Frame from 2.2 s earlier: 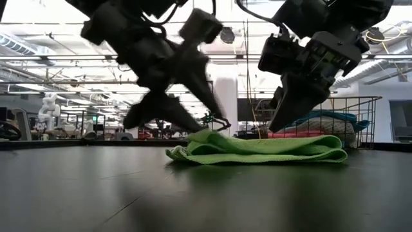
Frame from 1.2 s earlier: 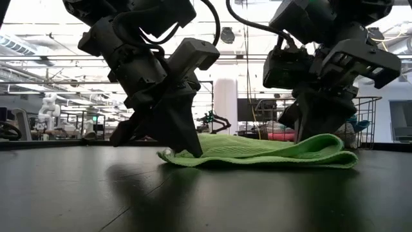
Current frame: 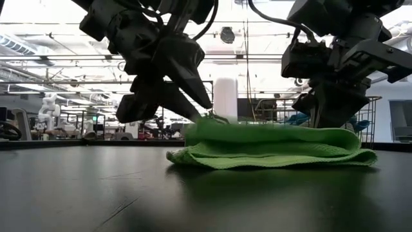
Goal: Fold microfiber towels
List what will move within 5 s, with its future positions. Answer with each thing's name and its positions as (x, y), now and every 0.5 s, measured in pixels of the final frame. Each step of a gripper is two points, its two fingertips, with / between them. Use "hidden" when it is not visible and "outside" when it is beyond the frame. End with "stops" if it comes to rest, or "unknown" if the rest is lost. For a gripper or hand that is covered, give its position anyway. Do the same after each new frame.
robot's left gripper: (199, 118)/(206, 107) (210, 118)/(227, 94) (184, 140)/(197, 128) (178, 144)/(192, 133) (194, 130)/(207, 118) (175, 158)/(190, 151) (180, 150)/(193, 144) (162, 125)/(177, 115) (160, 127)/(175, 117) (175, 155)/(200, 139) (183, 152)/(206, 136)
robot's right gripper: (317, 143)/(317, 143) (317, 138)/(317, 138) (352, 136)/(352, 136) (364, 138)/(364, 138) (304, 115)/(304, 115) (302, 151)/(302, 151) (291, 138)/(291, 138) (306, 109)/(306, 109) (326, 117)/(325, 119) (332, 137)/(334, 146) (326, 139)/(330, 151)

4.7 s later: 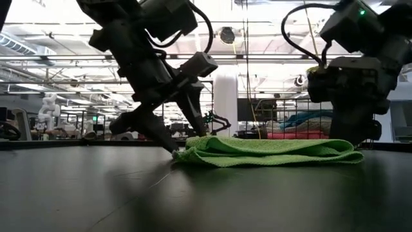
green microfiber towel: (268, 151) (268, 151) (267, 151) (264, 151) (263, 151) (260, 144) (258, 116) (257, 88) (259, 66) (276, 67) (294, 69)
robot's left gripper: (180, 153)/(204, 138) (183, 152)/(207, 136) (185, 150)/(209, 134) (181, 152)/(205, 137) (192, 167)/(211, 155) (205, 157)/(206, 157) (224, 122)/(225, 121) (236, 51)/(236, 50) (256, 41)/(256, 41) (278, 41)/(278, 40) (272, 45)/(272, 44)
robot's right gripper: (333, 144)/(337, 154) (321, 138)/(325, 150) (303, 143)/(308, 156) (297, 145)/(301, 159) (297, 145)/(301, 160) (299, 152)/(299, 153) (276, 119)/(276, 119) (266, 57)/(266, 57) (277, 60)/(277, 60) (300, 62)/(300, 62) (324, 71)/(324, 71)

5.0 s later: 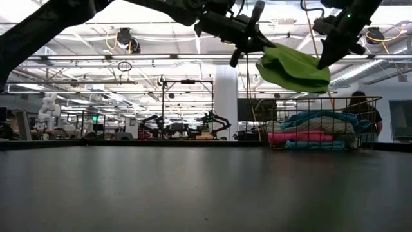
green microfiber towel: (294, 69) (298, 82) (302, 95) (308, 106) (312, 111) (313, 113) stops
robot's left gripper: (272, 45)/(272, 44) (275, 49)/(275, 48) (281, 72)/(281, 72) (275, 87)/(278, 83) (265, 68)/(271, 58) (242, 45)/(250, 36) (202, 46)/(210, 42) (154, 30)/(154, 30) (146, 56)/(146, 55) (130, 75)/(130, 75) (126, 87)/(126, 87)
robot's right gripper: (324, 71)/(324, 71) (325, 72)/(325, 72) (333, 97)/(333, 97) (335, 101)/(335, 101) (335, 102)/(335, 102) (338, 105)/(344, 104) (318, 80)/(324, 83) (318, 17)/(318, 17) outside (308, 23)/(308, 23) (296, 77)/(296, 77)

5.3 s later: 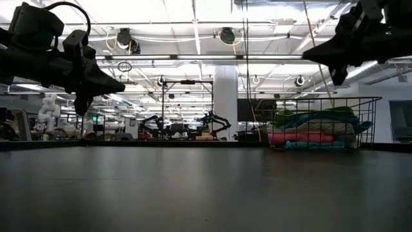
robot's left gripper: (125, 87)/(125, 86) (127, 89)/(127, 88) (124, 58)/(124, 58) (108, 70)/(108, 70) (109, 76)/(109, 76) stops
robot's right gripper: (302, 53)/(302, 53) (319, 55)/(319, 55) (316, 48)/(316, 48) (315, 49)/(315, 49) (316, 61)/(316, 61) (317, 69)/(317, 69) stops

